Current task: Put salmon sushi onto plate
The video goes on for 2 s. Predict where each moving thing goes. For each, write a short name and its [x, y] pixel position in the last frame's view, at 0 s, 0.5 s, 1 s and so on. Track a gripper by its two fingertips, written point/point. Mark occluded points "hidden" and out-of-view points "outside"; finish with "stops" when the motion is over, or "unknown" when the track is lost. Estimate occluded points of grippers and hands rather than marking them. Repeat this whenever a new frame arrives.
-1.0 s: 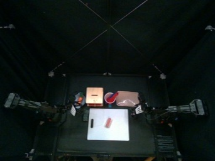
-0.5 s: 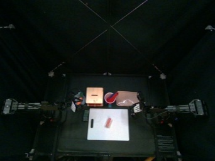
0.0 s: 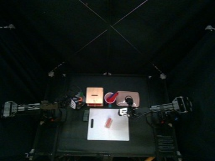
right gripper: [119, 117]/[118, 112] [106, 126]/[106, 119] [107, 127]/[108, 119] [117, 116]/[117, 109] [129, 107]/[130, 101]

